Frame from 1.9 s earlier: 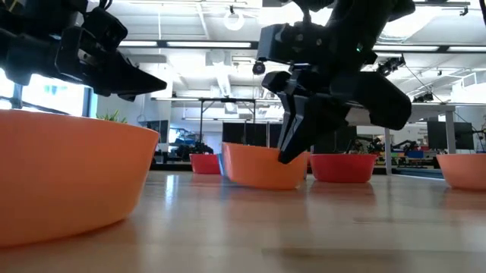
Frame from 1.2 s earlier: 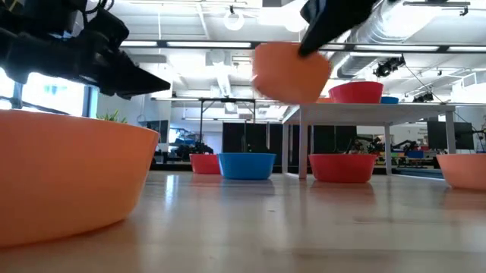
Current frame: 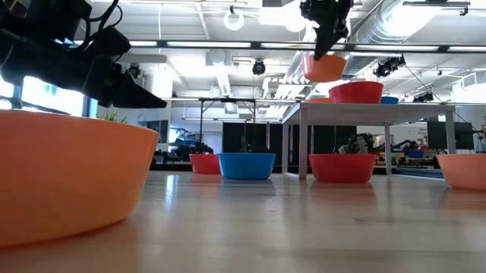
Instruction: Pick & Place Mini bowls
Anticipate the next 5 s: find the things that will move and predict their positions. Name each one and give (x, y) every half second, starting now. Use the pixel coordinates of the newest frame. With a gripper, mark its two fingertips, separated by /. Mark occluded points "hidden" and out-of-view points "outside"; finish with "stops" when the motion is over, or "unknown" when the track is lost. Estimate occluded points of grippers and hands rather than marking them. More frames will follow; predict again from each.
orange mini bowl: (324, 67) (322, 82) (323, 90) (323, 92) (323, 93) (322, 99) (322, 103) stops
robot's right gripper: (315, 60)/(315, 60) (314, 74)/(314, 74) (315, 85)/(315, 85) (314, 86)/(314, 86) (314, 87)/(314, 87) (314, 95)/(314, 95) (309, 88)/(312, 88) (304, 29)/(305, 31) (299, 20)/(299, 20) (315, 24)/(315, 25) (304, 48)/(305, 49)

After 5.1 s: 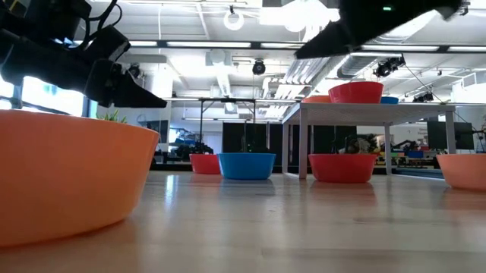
blue mini bowl: (247, 166) (247, 166) (247, 166) (260, 167) (274, 168) (284, 169) (282, 162) (251, 167) (242, 168) (246, 168) (284, 168)
robot's right gripper: (293, 57)/(294, 57) (252, 112)/(254, 109) (247, 148)/(247, 145) (241, 157)/(241, 156) (269, 166)/(269, 166) (331, 122)/(331, 122) (325, 144)/(329, 143) (314, 159)/(317, 160) (290, 105)/(281, 105) (277, 162)/(270, 157) (299, 147)/(298, 147)

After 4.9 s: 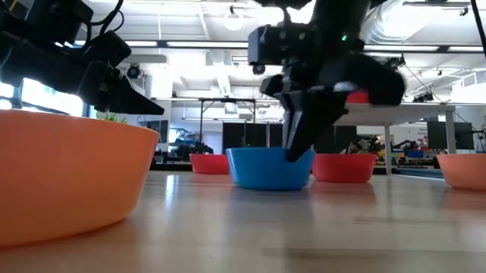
blue mini bowl: (270, 168) (341, 168) (345, 170) (345, 170) (336, 115) (328, 59) (326, 20) (351, 47) (368, 67) (372, 79) (375, 91)
robot's right gripper: (289, 159)/(288, 158) (362, 159)/(361, 159) (353, 114)/(348, 114) (351, 147)/(343, 142) (342, 168)/(341, 168) (330, 75)/(330, 76) (325, 10)/(325, 11) (359, 50)/(359, 50) (359, 68)/(359, 68) (360, 72)/(360, 72) (363, 92)/(363, 92)

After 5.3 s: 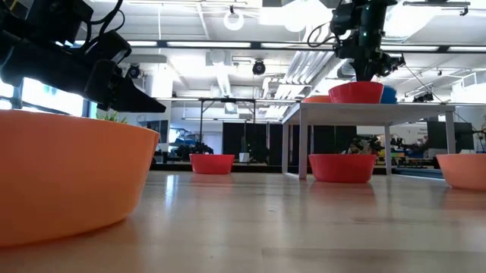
robot's right gripper: (361, 91)/(361, 91) (362, 85)/(364, 85) (350, 49)/(351, 49) (330, 35)/(330, 35) (337, 25)/(337, 25) outside (318, 5)/(318, 5) outside outside outside outside

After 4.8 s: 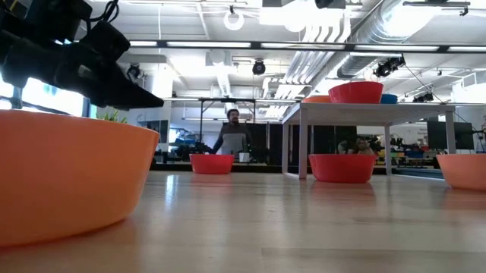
red mini bowl: hidden hidden hidden hidden hidden hidden hidden hidden (216, 132) (222, 134) (232, 139)
robot's left gripper: (161, 103)/(161, 103) (157, 113)/(157, 113) (158, 111)/(158, 111) (131, 126)/(130, 126) (117, 123)/(111, 122) (74, 135)/(56, 134) (63, 169)/(50, 175) (105, 132)/(104, 132) (197, 117)/(197, 117) (211, 146)/(210, 146) (224, 145)/(224, 145)
robot's right gripper: outside outside outside (312, 21)/(312, 21) (332, 20)/(332, 20) (333, 22)/(333, 22) (333, 22)/(333, 22) (332, 22)/(332, 22) (331, 23)/(331, 23) (332, 26)/(332, 26) (332, 28)/(332, 28)

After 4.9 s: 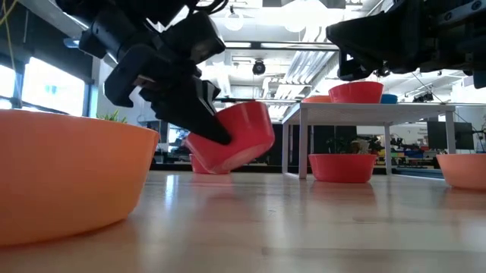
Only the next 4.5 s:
red mini bowl: (232, 137) (232, 150) (233, 162) (236, 166) (240, 167) (240, 167) (239, 168) (240, 168) (243, 150) (245, 124)
robot's left gripper: (225, 144)/(224, 145) (220, 147)/(219, 148) (219, 148)/(216, 149) (227, 119)/(223, 119) (190, 64)/(189, 64) (168, 88)/(168, 88) (170, 89)/(170, 89) (168, 98)/(168, 98) (168, 101)/(168, 101) (165, 110)/(165, 110)
robot's right gripper: (332, 29)/(332, 29) (332, 29)/(332, 29) (332, 29)/(332, 29) (332, 34)/(332, 34) (296, 72)/(296, 72) (263, 88)/(263, 88) (245, 147)/(242, 141) (241, 157)/(241, 156) (241, 153)/(241, 152) (264, 53)/(264, 54)

